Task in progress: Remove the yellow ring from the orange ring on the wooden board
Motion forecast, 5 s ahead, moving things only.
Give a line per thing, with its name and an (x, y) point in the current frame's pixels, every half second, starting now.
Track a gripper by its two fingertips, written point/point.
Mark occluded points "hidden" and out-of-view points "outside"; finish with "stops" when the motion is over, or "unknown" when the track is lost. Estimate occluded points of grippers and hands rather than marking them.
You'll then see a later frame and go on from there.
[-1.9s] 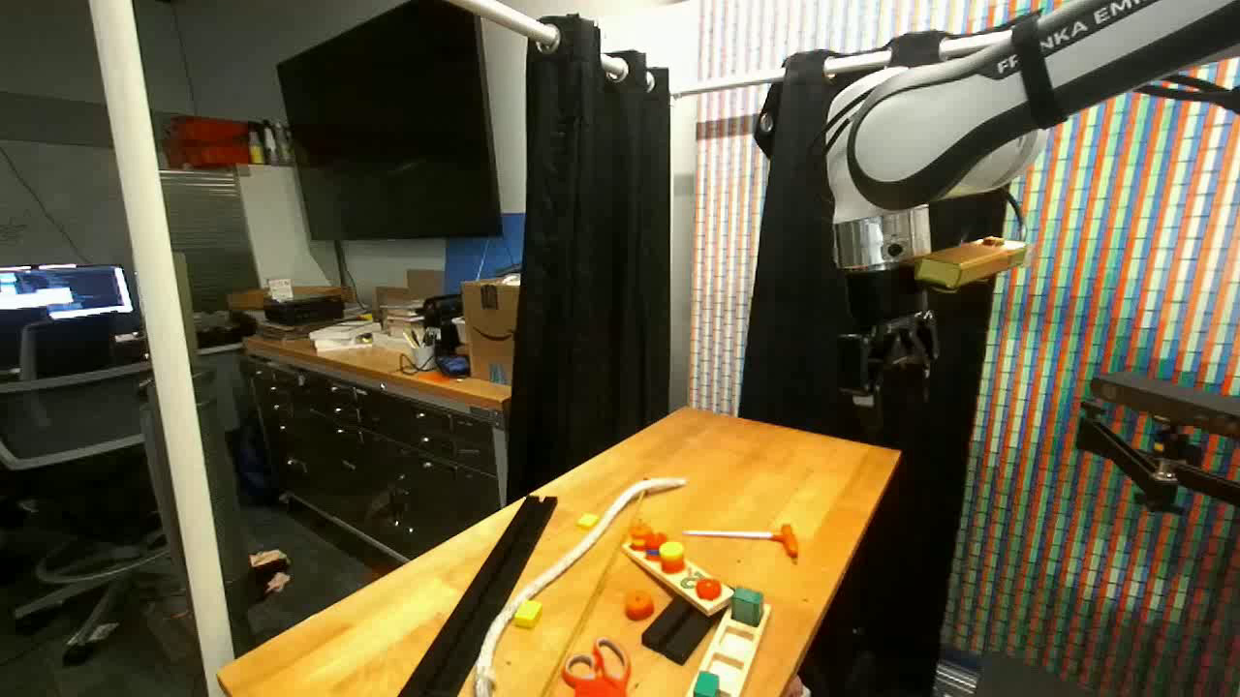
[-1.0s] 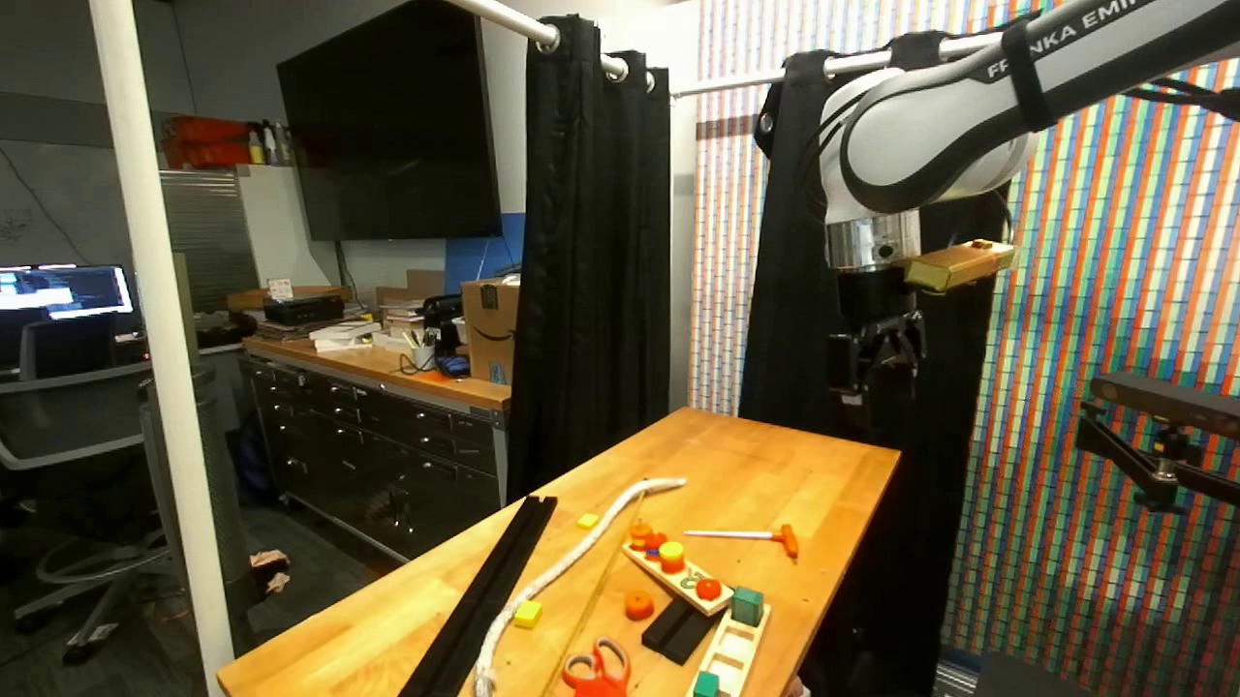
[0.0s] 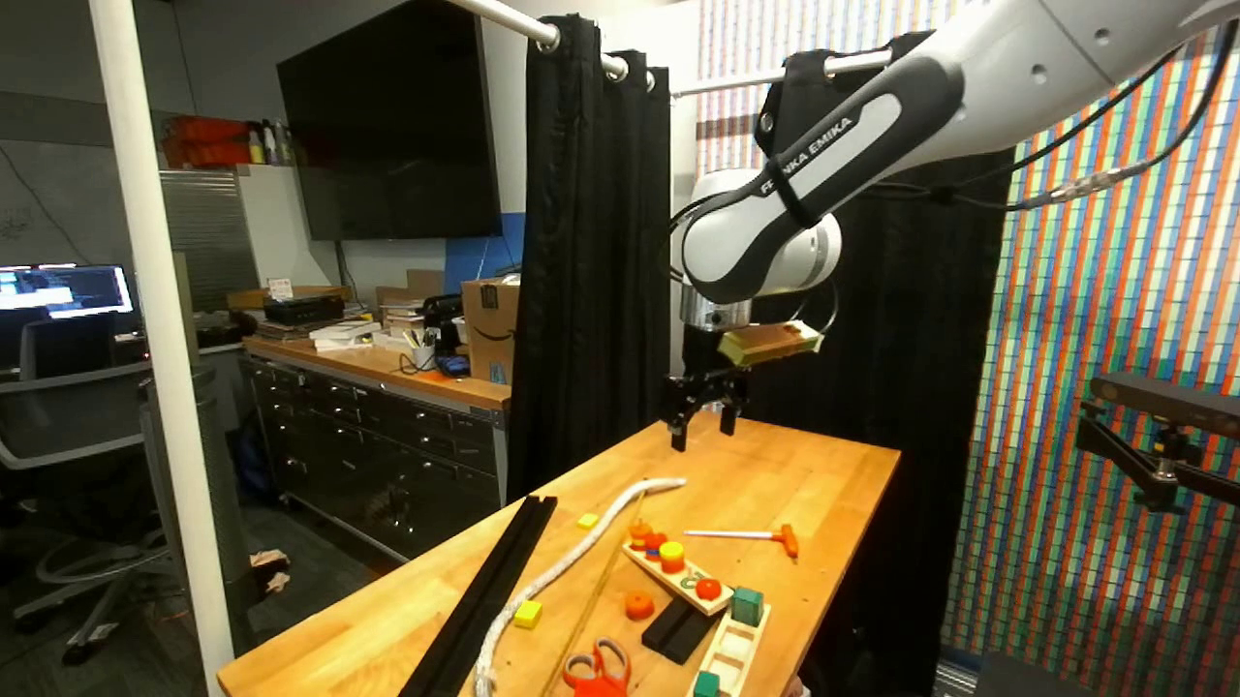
gripper: (726, 432)/(682, 448) (695, 461)/(650, 476) (699, 489)/(655, 507) (709, 515)/(668, 535) (700, 526)/(661, 547) (693, 542)/(655, 560) (692, 542)/(654, 561) (689, 536)/(651, 556) (691, 533)/(654, 556) (686, 539)/(661, 556) (681, 542)/(666, 552)

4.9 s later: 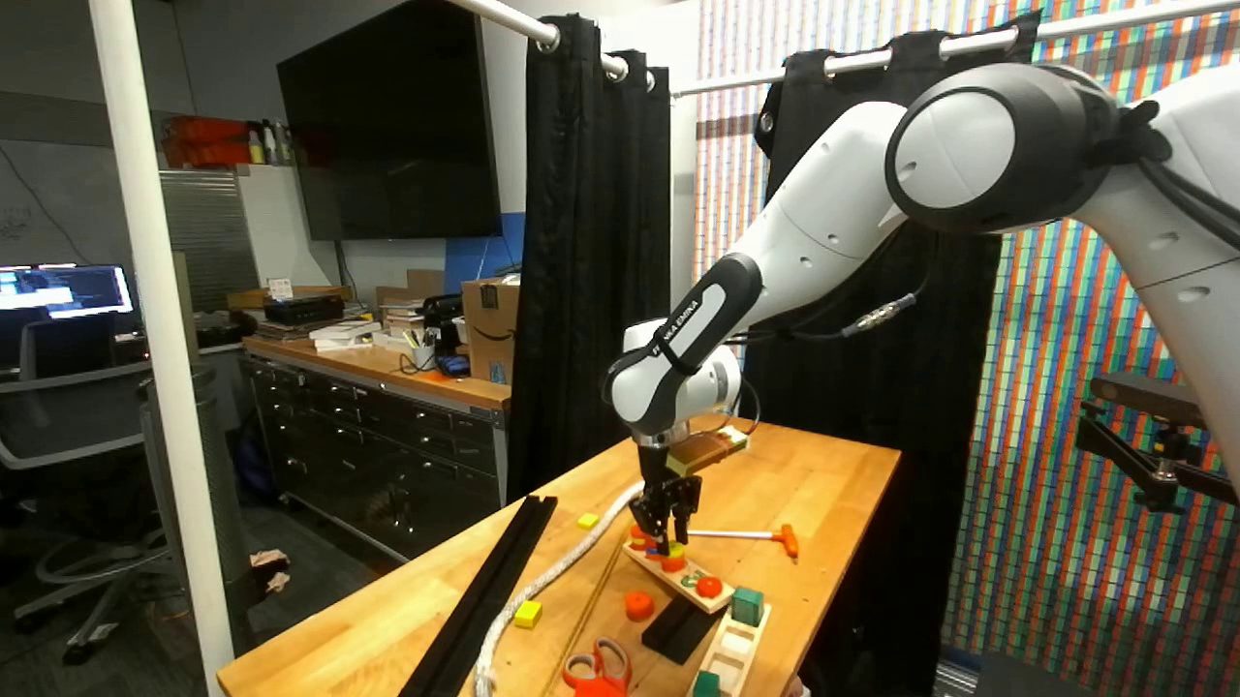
yellow ring: (672, 550) (670, 545) (658, 560) (650, 574) (647, 588) (644, 596) stops
gripper: (682, 542)/(666, 553) (679, 535)/(663, 546) (668, 538)/(652, 551) (656, 564)/(642, 579) (653, 577)/(641, 592) (649, 583)/(636, 599) (657, 568)/(630, 601) (669, 523)/(637, 557) (753, 456)/(707, 490) (841, 453)/(796, 489) (867, 398)/(842, 432)

